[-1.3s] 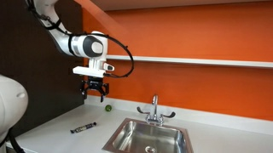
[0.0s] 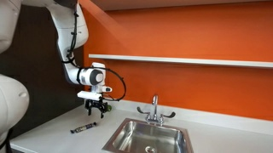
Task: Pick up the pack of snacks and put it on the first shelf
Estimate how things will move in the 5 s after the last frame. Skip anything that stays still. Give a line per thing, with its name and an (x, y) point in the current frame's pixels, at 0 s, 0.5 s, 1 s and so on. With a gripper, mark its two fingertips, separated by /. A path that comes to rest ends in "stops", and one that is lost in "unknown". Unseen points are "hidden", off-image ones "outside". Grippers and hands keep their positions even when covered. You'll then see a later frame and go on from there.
gripper: (102, 117)/(90, 115) (102, 118)/(90, 116) (102, 118)/(90, 116) (95, 120)/(84, 117) (88, 122)/(78, 119) (85, 126)/(77, 121) (85, 127)/(79, 122) (86, 129)/(81, 123) (86, 129)/(82, 124) (85, 131)/(82, 127) (84, 130)/(83, 128)

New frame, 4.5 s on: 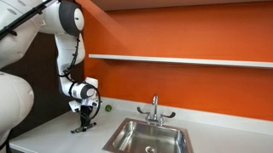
dark snack pack: (84, 128) (84, 128) (86, 123) (85, 115) (84, 105) (82, 90) (85, 79) (91, 71) (93, 66) (93, 59) (95, 53)
gripper: (85, 131)/(82, 128) (84, 130)/(83, 128) (88, 126)/(86, 124) (87, 117)/(84, 116) (85, 107)/(82, 107) (84, 91)/(80, 92) (86, 79)/(82, 79) (94, 72)/(90, 73) (96, 68)/(92, 69) (95, 60)/(91, 61) (98, 53)/(94, 54)

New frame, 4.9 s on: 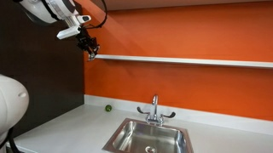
dark snack pack: (94, 53) (101, 51) (107, 48) (113, 48) (116, 51) (119, 52) (119, 53) stops
gripper: (97, 54)/(93, 55) (104, 49)/(100, 50) (111, 47)/(107, 48) (116, 48)/(112, 49) (119, 52)/(115, 52) (121, 53)/(118, 53) (124, 54)/(117, 55) (124, 52)/(114, 54) (121, 51)/(111, 53) (118, 49)/(108, 51) (110, 50)/(99, 52)

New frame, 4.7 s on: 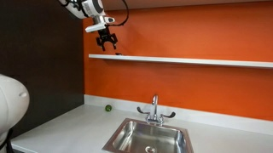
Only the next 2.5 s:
gripper: (116, 49)/(105, 51) (107, 53)/(96, 55) (99, 67)/(88, 69) (95, 90)/(84, 88) (97, 108)/(84, 108) (98, 114)/(84, 113)

